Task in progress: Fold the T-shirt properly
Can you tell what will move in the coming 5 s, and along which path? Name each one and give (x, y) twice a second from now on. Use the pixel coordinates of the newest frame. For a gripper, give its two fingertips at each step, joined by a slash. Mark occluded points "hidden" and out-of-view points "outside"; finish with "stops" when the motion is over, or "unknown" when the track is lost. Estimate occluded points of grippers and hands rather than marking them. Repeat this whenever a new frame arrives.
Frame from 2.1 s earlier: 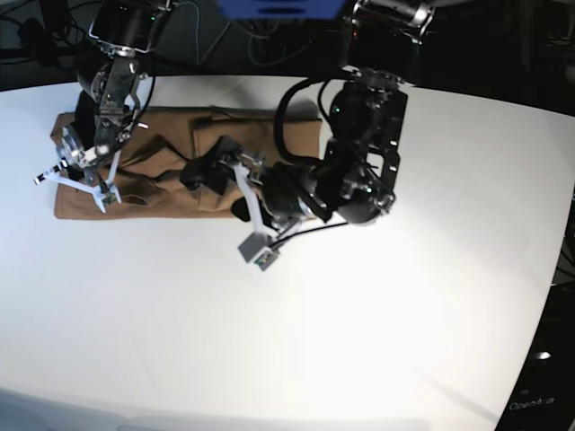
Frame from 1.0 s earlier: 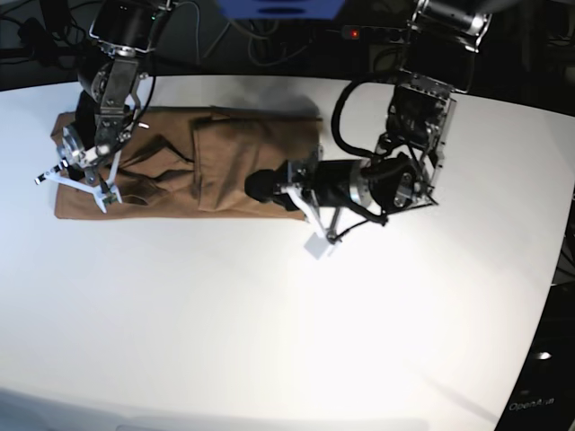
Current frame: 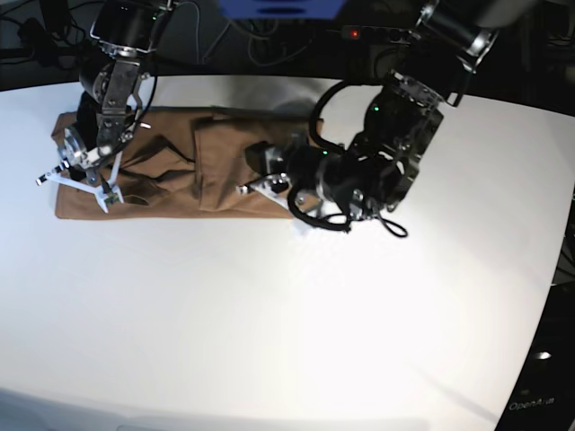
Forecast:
brown T-shirt: (189, 164) (189, 164) (189, 164) (190, 166) (193, 169) (194, 171) (194, 177) (196, 182) (199, 182) (202, 182) (205, 183)
robot's left gripper: (257, 161)/(254, 161) (249, 159)/(247, 159) (278, 148)/(276, 149) (295, 134)/(293, 134) (298, 134)/(296, 135) (302, 139)/(301, 139) (317, 157)/(316, 157) (326, 171)/(324, 171) (328, 171)/(326, 171) (332, 171)/(331, 171) (343, 176)/(342, 176)
robot's right gripper: (98, 153)/(97, 154) (99, 153)/(98, 154) (99, 154)/(99, 154) (100, 155)/(100, 155) (108, 166)/(107, 166) (88, 172)/(87, 173) (62, 196)/(57, 199) (30, 195)/(23, 196) (78, 233)/(72, 233) (94, 203)/(68, 204) (87, 181)/(59, 179)

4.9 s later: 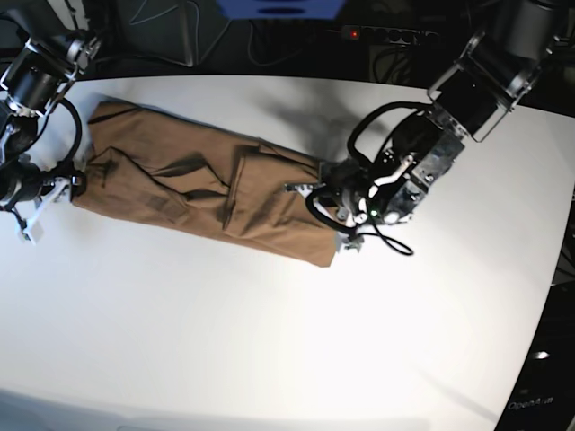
brown T-shirt: (204, 182) (208, 184) (212, 185) (214, 185) (213, 191) (223, 202) (250, 207) (271, 209) (291, 200) (294, 202) (303, 200)
robot's left gripper: (340, 175)/(339, 175) (345, 178)/(343, 178) (345, 179)/(344, 179) (346, 178)/(345, 178) (346, 173)/(345, 173) (346, 171)/(344, 171) (345, 172)/(344, 172) (343, 173)/(342, 173) (353, 160)/(351, 160) (355, 178)/(354, 178) (361, 223)/(359, 223)
robot's right gripper: (84, 187)/(57, 186) (104, 172)/(77, 170) (120, 175)/(94, 173) (110, 172)/(109, 171) (99, 189)/(98, 189) (132, 221)/(131, 221) (190, 224)/(189, 225) (262, 235)/(260, 236) (275, 233)/(273, 234) stops

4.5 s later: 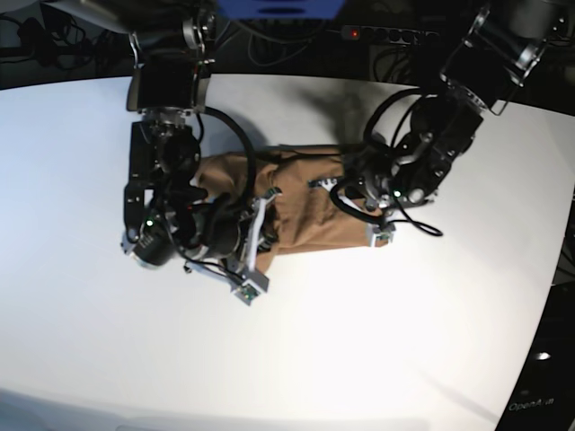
brown T-shirt: (294, 202) (303, 200) (312, 198) (327, 196) (339, 195) (348, 194) (352, 193) (352, 193) (352, 193) (352, 193) (354, 199)
robot's left gripper: (355, 178)/(354, 178) (361, 223)/(359, 223) (438, 167)/(437, 167) (459, 157)/(458, 157) (460, 145)/(458, 145) (458, 136)/(457, 137) (451, 114)/(450, 114) (433, 93)/(431, 94) (422, 128)/(420, 129) (415, 144)/(413, 144) (423, 165)/(421, 165)
robot's right gripper: (275, 232)/(273, 234) (274, 232)/(272, 233) (311, 221)/(310, 223) (372, 206)/(370, 207) (385, 205)/(384, 207) (412, 198)/(400, 211) (420, 206)/(403, 225) (316, 238)/(315, 239) (313, 235)/(312, 236) (279, 229)/(279, 230) (266, 233)/(265, 234)

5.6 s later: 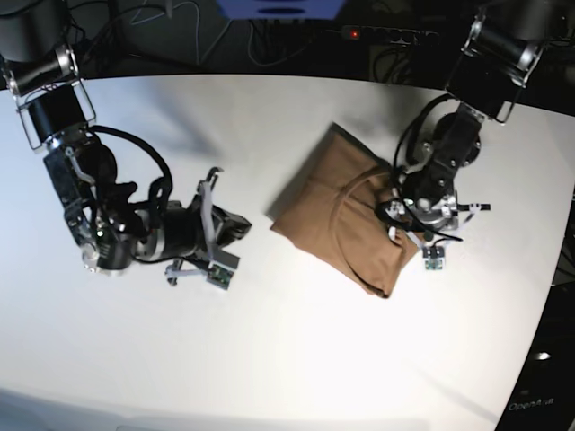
brown T-shirt: (351, 212) (343, 221) (343, 223) (343, 223) (343, 223) (339, 225) (322, 234) (314, 237) stops
robot's left gripper: (437, 224)/(435, 224) (426, 281)/(425, 280) (411, 301)/(410, 301) (438, 249)/(436, 249) (442, 239)/(441, 239) (417, 263)/(415, 262) (380, 287)/(378, 287) (364, 291)/(362, 290) (353, 309)/(352, 309) (396, 308)/(394, 307) (439, 193)/(437, 192)
robot's right gripper: (249, 223)/(249, 224) (241, 218)/(240, 219) (227, 220)/(227, 221) (238, 217)/(237, 218) (216, 203)/(216, 204) (188, 195)/(187, 196) (179, 173)/(179, 174) (179, 163)/(178, 163) (185, 149)/(184, 150) (188, 143)/(187, 144) (158, 110)/(157, 111)

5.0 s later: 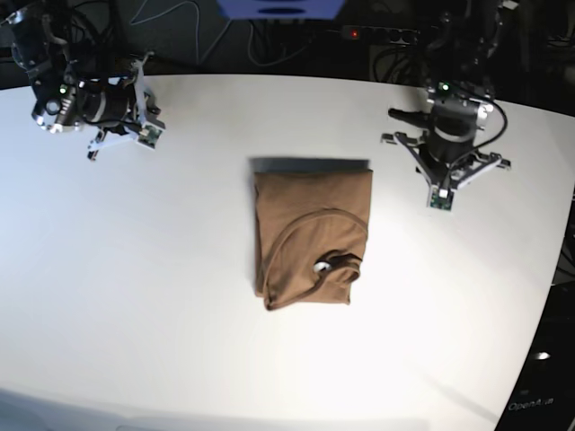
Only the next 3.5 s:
robot's left gripper: (439, 193)/(437, 192) (425, 101)/(423, 100) (414, 29)/(412, 28) outside outside (386, 9)/(384, 9) (386, 28)/(384, 27) (386, 46)/(385, 46)
robot's right gripper: (158, 110)/(157, 111) (136, 56)/(136, 57) (147, 0)/(147, 1) outside (167, 26)/(167, 25) (150, 25)/(150, 25) (150, 25)/(149, 25) (158, 30)/(157, 30)

